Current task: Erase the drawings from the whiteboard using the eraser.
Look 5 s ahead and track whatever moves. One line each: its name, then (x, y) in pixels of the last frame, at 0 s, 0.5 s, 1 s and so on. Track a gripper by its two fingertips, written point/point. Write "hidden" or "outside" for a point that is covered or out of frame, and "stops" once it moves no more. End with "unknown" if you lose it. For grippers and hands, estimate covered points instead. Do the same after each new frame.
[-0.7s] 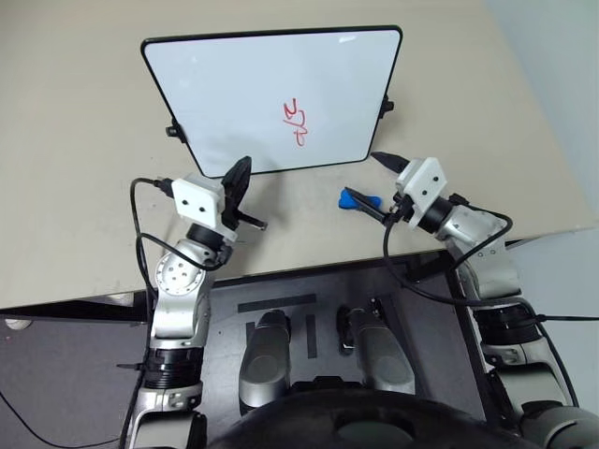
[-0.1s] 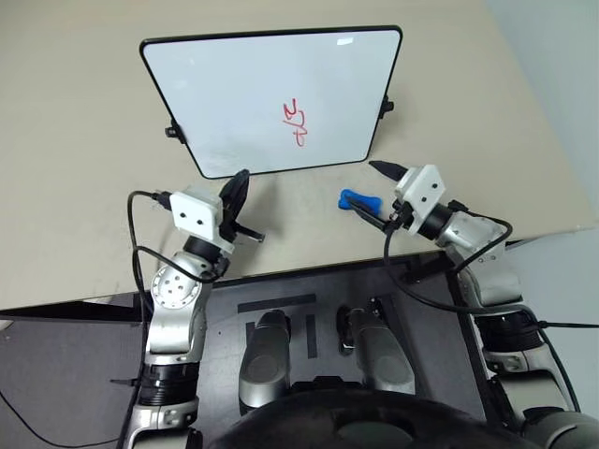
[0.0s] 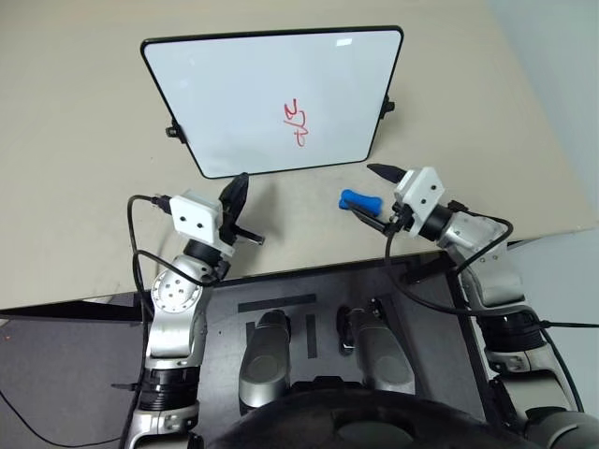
blue bone-shaped eraser: (360, 201) (360, 202) (361, 201) (361, 200) (341, 182) (312, 152) (307, 121) (298, 109) (290, 125) (286, 101) (295, 135)
black-framed whiteboard: (275, 99) (275, 99) (275, 99) (275, 99) (275, 99) (273, 97) (266, 93) (260, 94) stops
left gripper: (243, 172)/(247, 174) (243, 170)/(247, 172) (244, 167)/(247, 169) (245, 162)/(249, 164) (248, 158)/(252, 160) (246, 164)/(250, 166) (245, 167)/(248, 169) (249, 164)/(253, 166) (251, 161)/(255, 163) (251, 157)/(255, 159) (250, 155)/(254, 157)
right gripper: (367, 166)/(344, 200) (362, 183)/(343, 218) (359, 194)/(343, 227) (358, 197)/(348, 216) (337, 183)/(335, 189) (308, 154)/(308, 161) (304, 124)/(302, 131) (294, 112)/(292, 119) (287, 128)/(285, 135) (283, 106)/(281, 112) (292, 138)/(291, 144)

